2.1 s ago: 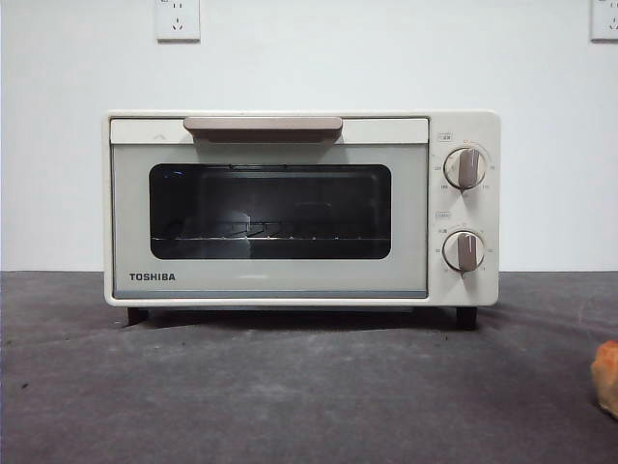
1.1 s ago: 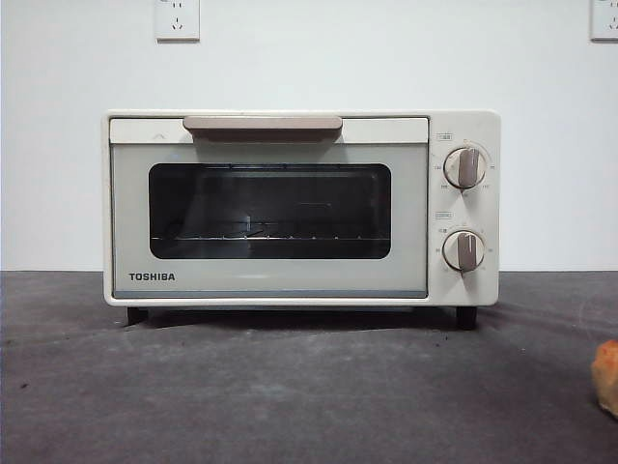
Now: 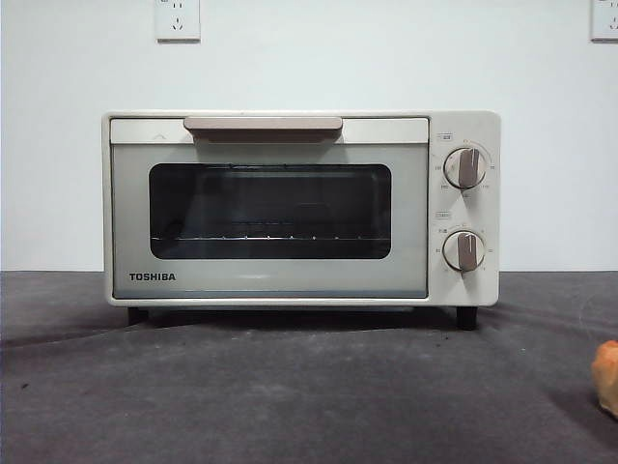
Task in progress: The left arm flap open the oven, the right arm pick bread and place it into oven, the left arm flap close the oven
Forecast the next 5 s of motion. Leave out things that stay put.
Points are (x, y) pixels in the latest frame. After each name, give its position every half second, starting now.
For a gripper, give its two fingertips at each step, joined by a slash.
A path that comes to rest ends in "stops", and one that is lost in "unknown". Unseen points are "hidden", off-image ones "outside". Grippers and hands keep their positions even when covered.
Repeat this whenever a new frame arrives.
golden bread roll: (612, 380) (612, 380) (612, 380) (612, 380) (612, 380) (612, 380) (611, 374) (608, 290) hidden hidden hidden
left gripper: outside outside outside outside outside outside outside outside (238, 92)/(246, 84) (251, 121)/(259, 115) (245, 133)/(253, 126)
right gripper: outside outside outside outside (561, 76)/(616, 106) (605, 331)/(616, 339) (616, 369)/(616, 376) (616, 276)/(616, 285) outside outside outside

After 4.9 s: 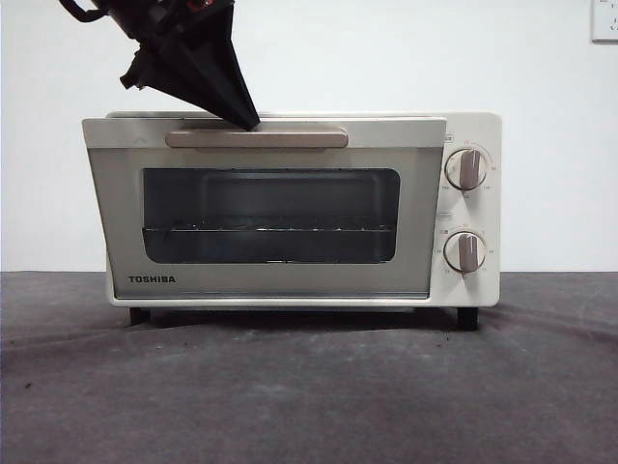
golden bread roll: hidden hidden hidden hidden hidden (451, 49) (335, 142) (327, 183) (327, 206) (328, 222) (328, 222)
oven door with glass window: (267, 208) (263, 220) (257, 250) (254, 292) (255, 323) stops
left gripper: (250, 129)/(258, 122) (224, 168)/(233, 159) (205, 234)/(216, 224) (193, 273)/(205, 263) (174, 274)/(185, 264) outside outside outside outside outside outside
right gripper: outside outside outside outside outside outside (328, 117)/(362, 134) (318, 170)/(350, 179) (299, 185)/(352, 203) (283, 174)/(358, 208) (312, 80)/(393, 124)

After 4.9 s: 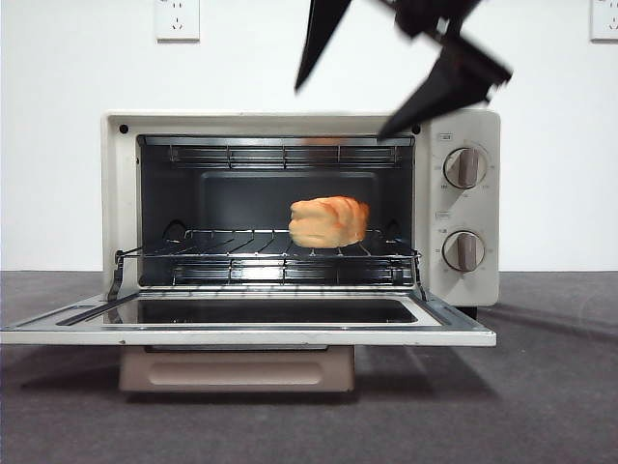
golden bread roll: (328, 222) (328, 222) (328, 222) (328, 222) (328, 222) (330, 211) (329, 207) (328, 214) stops
oven door with glass window: (255, 323) (255, 323) (255, 323) (255, 323) (255, 317) (256, 266) (265, 212) (269, 208) stops
left gripper: outside (32, 58)/(46, 50) (25, 242)/(37, 233) outside (9, 375)/(20, 366) (53, 317)/(62, 308) (111, 209)/(117, 202) (136, 151)/(140, 145) (142, 109)/(146, 103) outside outside
right gripper: (296, 91)/(378, 138) (425, 0)/(500, 23) outside outside outside outside outside outside outside outside outside

